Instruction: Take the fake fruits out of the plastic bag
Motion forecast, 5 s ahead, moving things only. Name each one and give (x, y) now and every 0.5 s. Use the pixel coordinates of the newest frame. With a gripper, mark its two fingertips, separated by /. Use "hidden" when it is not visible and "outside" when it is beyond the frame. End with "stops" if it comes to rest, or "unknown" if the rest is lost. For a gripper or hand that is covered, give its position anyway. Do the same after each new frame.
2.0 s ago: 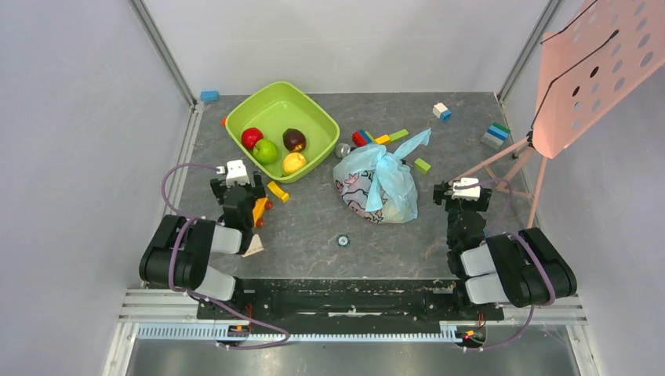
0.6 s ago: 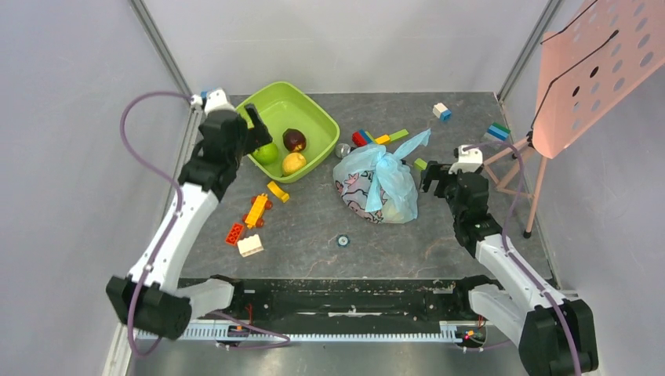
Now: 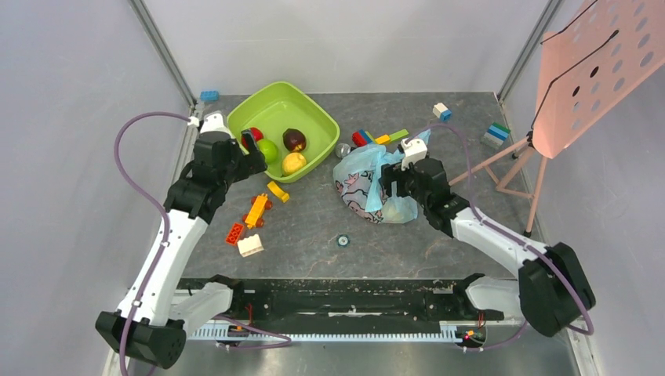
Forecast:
light blue printed plastic bag: (377, 183) (371, 180) (340, 208) (347, 232) (347, 232) (347, 232) (350, 228) (359, 224) stops
robot's left gripper: (232, 166)/(262, 156) (242, 165)/(272, 159) (254, 152)/(283, 158) (295, 186)/(311, 206) (324, 208)/(337, 232) (330, 218)/(339, 232) (325, 223)/(325, 223) (306, 213)/(306, 213) (312, 203)/(325, 217) (339, 199)/(347, 215) (345, 211)/(348, 217)
robot's right gripper: (380, 179)/(405, 171) (378, 173)/(378, 173) (347, 189)/(347, 189) (356, 213)/(356, 213) (358, 209)/(358, 209) (359, 209)/(359, 209) (375, 203)/(375, 203) (403, 202)/(405, 202) (391, 207)/(410, 195) (378, 194)/(393, 170) (369, 202)/(376, 189)

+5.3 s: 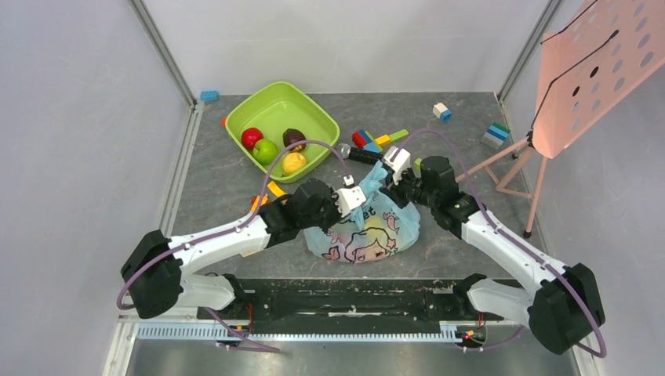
light blue printed plastic bag: (363, 221) (363, 219) (363, 216) (363, 214) (363, 214) (363, 215) (362, 217) (362, 217) (360, 209) (356, 188) (351, 179)
robot's left gripper: (343, 213)/(343, 213) (320, 198)/(320, 198) (309, 197)/(309, 197) (313, 196)/(314, 196) (314, 196)/(315, 197) (314, 196)/(315, 197) (299, 163)/(329, 180) (318, 153)/(346, 168) (324, 137)/(324, 137) (310, 122)/(310, 122) (305, 159)/(305, 159)
robot's right gripper: (380, 188)/(380, 188) (415, 182)/(415, 182) (399, 186)/(423, 182) (383, 180)/(403, 161) (386, 186)/(404, 161) (375, 179)/(383, 164) (378, 170)/(378, 169) (380, 173)/(380, 172) (392, 145)/(392, 145) (409, 127)/(415, 124) (393, 173)/(420, 154)

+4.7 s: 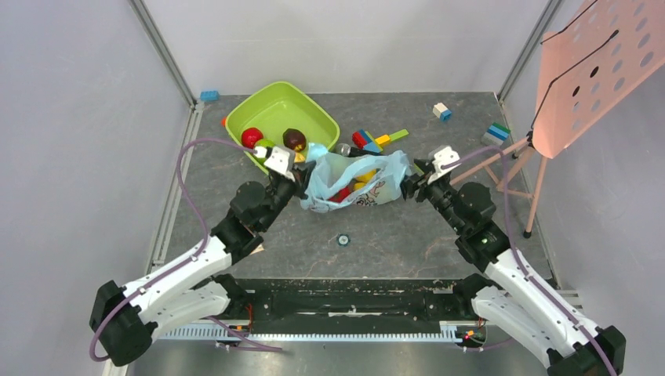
light blue printed plastic bag: (354, 180) (348, 178) (346, 184) (344, 187) (342, 188) (345, 191) (347, 194) stops
red fake apple: (340, 194) hidden (326, 194) (326, 195) (327, 195) (327, 196) (327, 206) (326, 209) hidden hidden hidden
robot's left gripper: (315, 160)/(315, 160) (296, 152)/(296, 152) (296, 154)/(296, 154) (296, 155)/(296, 155) (295, 155)/(295, 155) (278, 162)/(278, 162) (241, 153)/(273, 154) (289, 151)/(296, 155) (371, 208)/(371, 208) (371, 202)/(371, 202) (358, 196)/(358, 196)
robot's right gripper: (394, 170)/(413, 159) (392, 153)/(420, 129) (360, 130)/(368, 121) (328, 169)/(330, 167) (343, 184)/(345, 182) (380, 196)/(386, 194) (375, 191)/(382, 190) (372, 190)/(378, 188) (375, 185)/(377, 185) (376, 185)/(378, 185) (380, 189)/(381, 189)

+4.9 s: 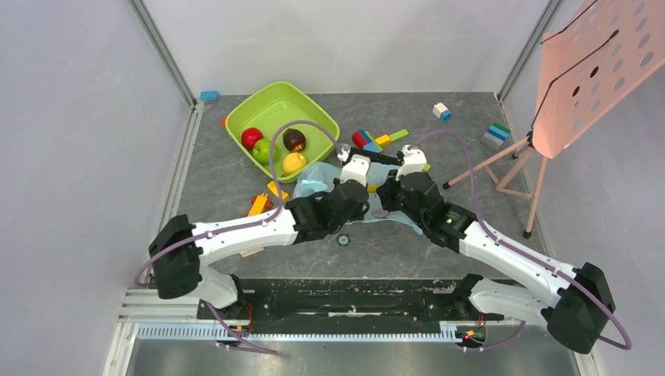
robot's left gripper: (360, 198)/(360, 198) (320, 191)/(320, 191) (329, 193)/(329, 193) (333, 194)/(333, 194) (334, 196)/(334, 196) (334, 195)/(334, 195) (325, 203)/(325, 203) (326, 201)/(326, 201) (336, 205)/(340, 206) (340, 202)/(349, 204) (323, 224)/(324, 224)
robot's right gripper: (378, 188)/(380, 188) (399, 198)/(400, 198) (365, 200)/(366, 199) (356, 178)/(358, 177) (354, 183)/(356, 182) (349, 199)/(350, 198) (376, 235)/(377, 235) (365, 223)/(368, 222) (354, 210)/(357, 209) (363, 209)/(366, 208) (364, 211)/(368, 210)

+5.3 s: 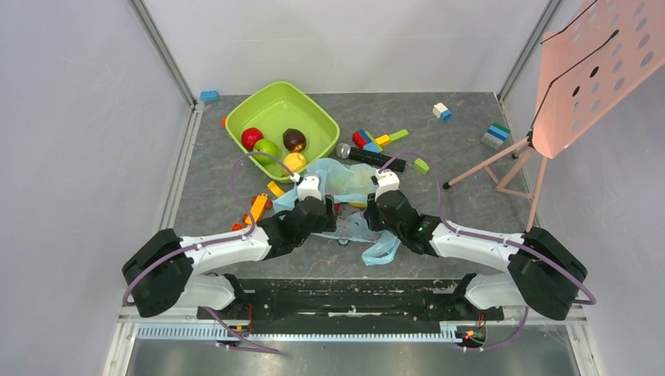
light blue printed plastic bag: (344, 203) (346, 200) (346, 198) (346, 197) (347, 197) (347, 197) (348, 195) (349, 193) (350, 191) (351, 194) (351, 188)
red fake apple: (335, 207) hidden hidden hidden hidden hidden hidden hidden hidden (342, 201) (337, 175)
robot's left gripper: (315, 213)/(336, 214) (319, 204)/(344, 205) (312, 200)/(340, 201) (313, 198)/(337, 198) (324, 199)/(348, 203) (318, 201)/(345, 206) (317, 193)/(345, 196) (320, 190)/(346, 192) (325, 190)/(343, 191) (328, 198)/(346, 203) (330, 190)/(348, 197)

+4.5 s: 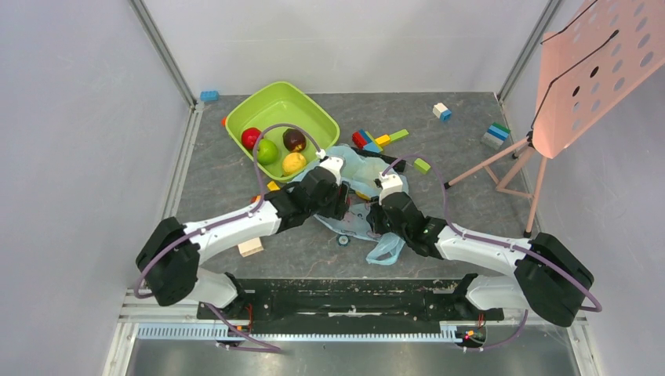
red fake apple: (342, 201) (336, 173) (336, 153) (346, 153) (357, 150) (369, 129) (365, 134) (360, 140) (354, 145) (317, 81) (290, 97)
robot's left gripper: (329, 201)/(346, 207) (331, 183)/(348, 189) (330, 150)/(342, 150) (339, 159)/(348, 164) (352, 153)/(361, 156) (364, 130)/(369, 130) (371, 117)/(367, 114) (374, 159)/(370, 155) (354, 148)/(344, 145) (315, 86)/(316, 78) (279, 103)/(296, 95)
robot's right gripper: (368, 217)/(372, 215) (370, 217)/(374, 216) (368, 213)/(372, 211) (369, 215)/(374, 214) (369, 219)/(374, 218) (368, 219)/(373, 218) (366, 216)/(371, 214) (358, 206)/(363, 205) (357, 208)/(362, 207) stops

